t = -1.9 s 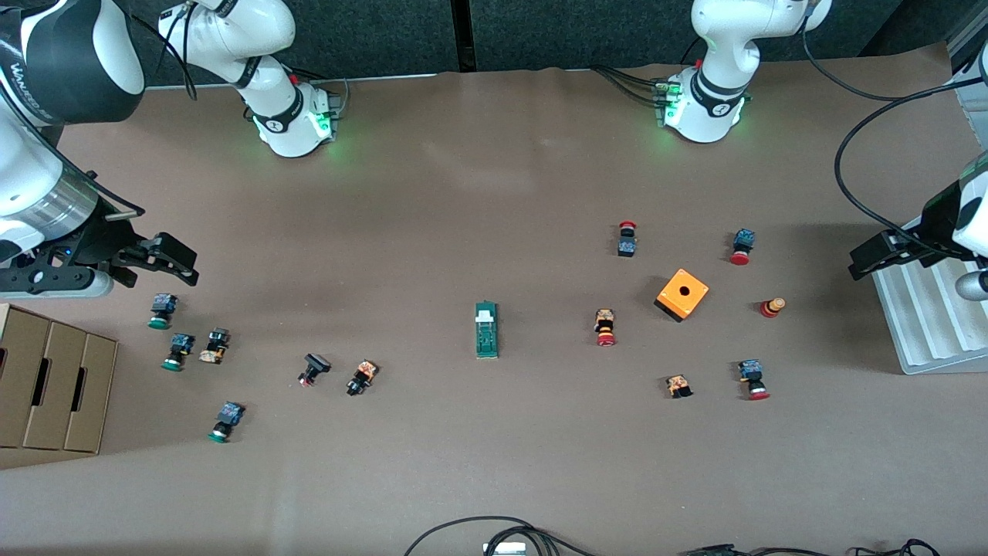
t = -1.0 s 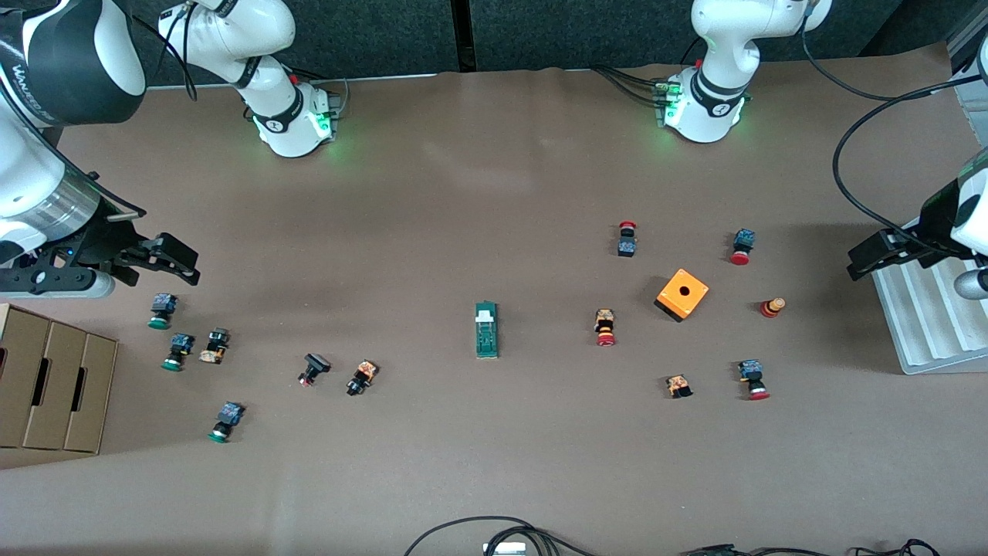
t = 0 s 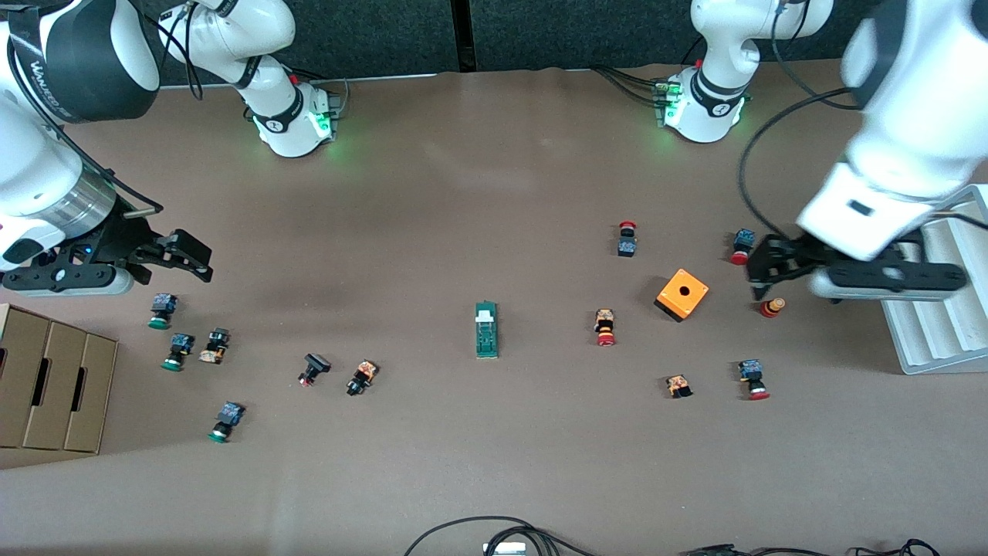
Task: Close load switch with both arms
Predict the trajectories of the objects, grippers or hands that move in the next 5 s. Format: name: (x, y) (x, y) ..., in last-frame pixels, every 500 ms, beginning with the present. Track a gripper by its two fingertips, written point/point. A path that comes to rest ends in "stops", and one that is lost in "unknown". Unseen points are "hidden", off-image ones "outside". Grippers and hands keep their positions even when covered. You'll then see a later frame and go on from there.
robot's left gripper: (758, 297)/(828, 299) (706, 310)/(772, 316) (624, 320)/(684, 328) (567, 319)/(625, 322) (518, 305)/(572, 302) (491, 305)/(539, 300) (477, 301)/(522, 296) (469, 307)/(512, 302) (457, 300)/(498, 295) (460, 310)/(500, 309) (458, 312)/(498, 312)
robot's right gripper: (152, 280)/(208, 278) (150, 280)/(206, 278) (150, 280)/(206, 278) (150, 280)/(206, 278) (149, 280)/(205, 278) (147, 280)/(203, 278) (166, 287)/(220, 287) (197, 290)/(250, 288) (265, 295)/(313, 303) (386, 317)/(423, 341) (457, 326)/(482, 359)

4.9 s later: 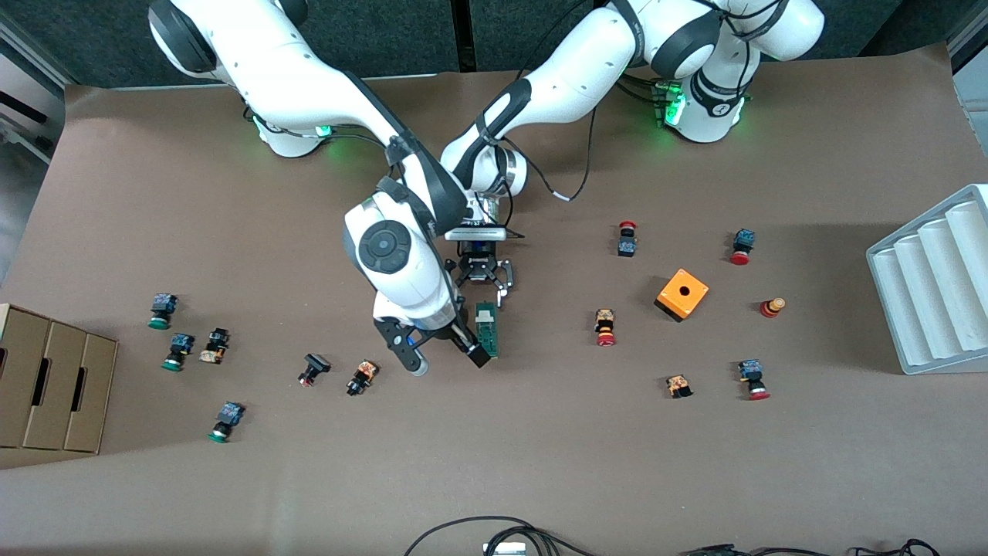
robot's left gripper: (458, 311)/(498, 312) (463, 317)/(502, 317) (467, 325)/(506, 324) (466, 326)/(504, 325) (470, 328)/(501, 327) stops
robot's right gripper: (454, 327)/(481, 358) (471, 319)/(492, 354) (475, 312)/(496, 345) (475, 306)/(495, 337) (478, 304)/(497, 335) (477, 303)/(492, 330) (482, 304)/(493, 326) (482, 304)/(491, 322) (483, 308)/(491, 323) stops

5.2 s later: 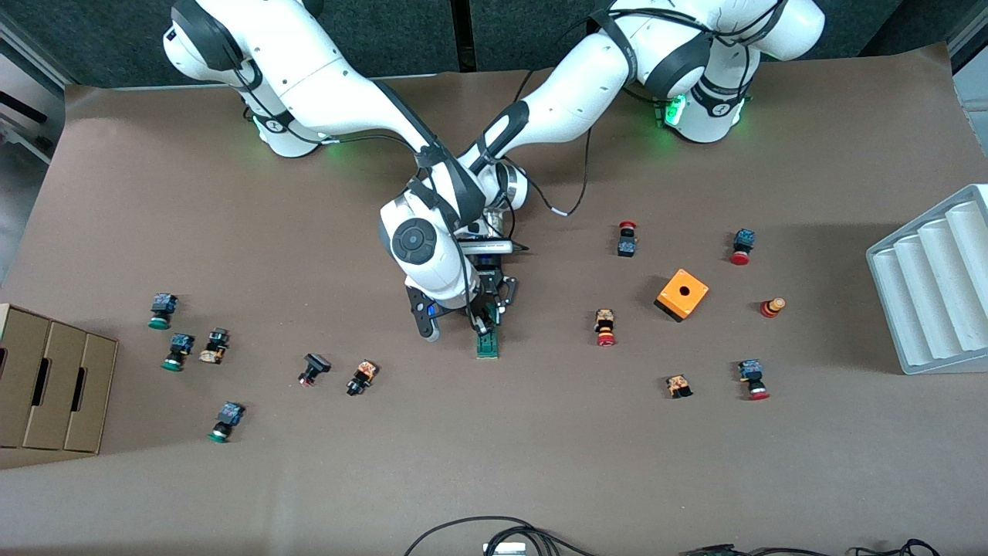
green load switch lever with white handle: (485, 321) (485, 326) (486, 333) (486, 341) stops
robot's left gripper: (476, 329)/(498, 328) (476, 329)/(498, 328) (476, 329)/(498, 328) (476, 328)/(498, 328) (476, 328)/(498, 328) (476, 328)/(498, 328) (473, 327)/(502, 326) (468, 325)/(507, 323) (465, 322)/(504, 319) (451, 311)/(493, 306) (443, 287)/(489, 279)
robot's right gripper: (485, 314)/(489, 325) (486, 321)/(490, 330) (486, 331)/(489, 339) (488, 343)/(490, 352) (486, 346)/(489, 355) (486, 347)/(489, 357) (486, 348)/(488, 357) (467, 344)/(475, 370) (374, 326)/(399, 362) (239, 290)/(274, 310) (129, 269)/(180, 269)

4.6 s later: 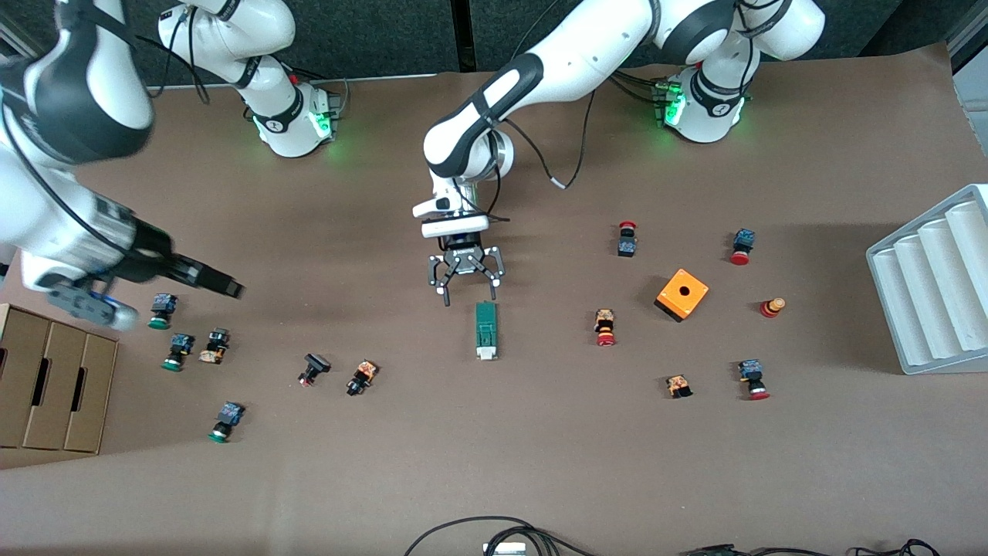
robot's left gripper: (450, 310)/(493, 304) (440, 272)/(487, 264) (461, 251)/(514, 243) (503, 245)/(563, 240) (567, 264)/(632, 263) (643, 290)/(710, 289) (714, 315)/(778, 310) (779, 314)/(838, 304) (858, 279)/(918, 269) (867, 266)/(929, 264) (859, 267)/(922, 265)
robot's right gripper: (200, 279)/(239, 293) (118, 269)/(171, 268) (93, 268)/(150, 268) (92, 275)/(151, 274) (94, 276)/(153, 275) stops

